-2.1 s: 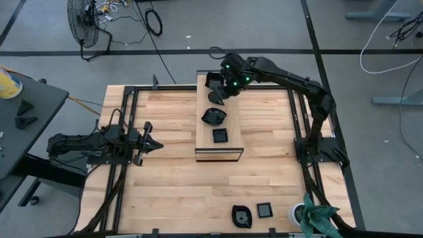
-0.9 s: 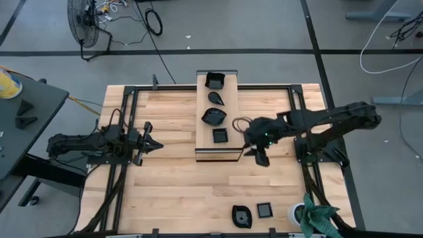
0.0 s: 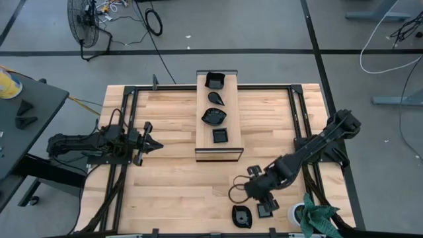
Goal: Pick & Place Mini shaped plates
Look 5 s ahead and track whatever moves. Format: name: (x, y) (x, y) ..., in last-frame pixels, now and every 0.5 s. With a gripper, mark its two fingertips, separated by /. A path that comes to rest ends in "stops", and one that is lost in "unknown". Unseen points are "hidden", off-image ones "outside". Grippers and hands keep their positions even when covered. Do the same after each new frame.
small black square plate: (264, 210) (264, 210) (264, 210) (264, 210) (265, 211) (265, 211) (261, 206) (251, 187) (245, 155) (235, 147) (216, 136)
robot's right gripper: (256, 200)/(253, 191) (258, 206)/(255, 197) (267, 210)/(263, 201) (265, 212)/(262, 203) (265, 211)/(264, 206) (265, 209)/(264, 208) (262, 206)/(262, 206) (253, 183)/(253, 183) (249, 150)/(249, 150) (241, 144)/(241, 144) (224, 134)/(224, 134)

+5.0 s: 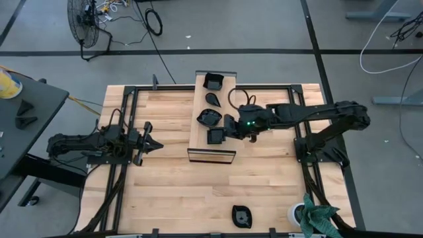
robot's right gripper: (224, 134)/(224, 134) (219, 135)/(219, 135) (218, 134)/(219, 134) (217, 135)/(221, 136) (226, 155)/(229, 151) (240, 174)/(239, 167) (244, 194)/(242, 186) (246, 207)/(244, 197) (244, 213)/(242, 203) (242, 214)/(240, 204) (242, 211)/(241, 208)

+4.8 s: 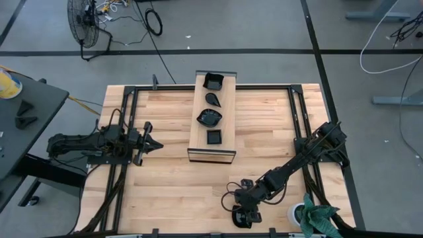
black leaf-shaped plate: (242, 217) (243, 218) (243, 219) (238, 194) (232, 166) (225, 137) (216, 115) (213, 117) (208, 113) (204, 109) (209, 112)
robot's right gripper: (242, 213)/(241, 206) (242, 211)/(242, 210) (241, 210)/(241, 210) (238, 193)/(238, 193) (232, 159)/(232, 159) (226, 127)/(226, 127) (217, 105)/(217, 105) (212, 107)/(212, 107) (210, 100)/(210, 100) (211, 107)/(211, 107) (217, 113)/(217, 113)

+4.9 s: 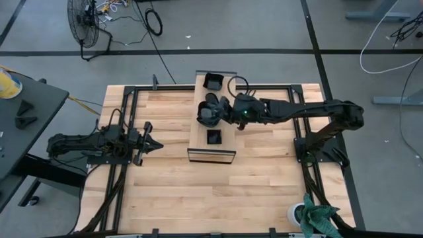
robot's right gripper: (216, 113)/(216, 113) (219, 118)/(219, 118) (218, 118)/(219, 119) (216, 116)/(219, 120) (210, 114)/(214, 118) (211, 111)/(215, 113) (216, 112)/(218, 108) (237, 125)/(237, 125) (252, 137)/(252, 137) (255, 141)/(255, 141) (258, 140)/(258, 140)

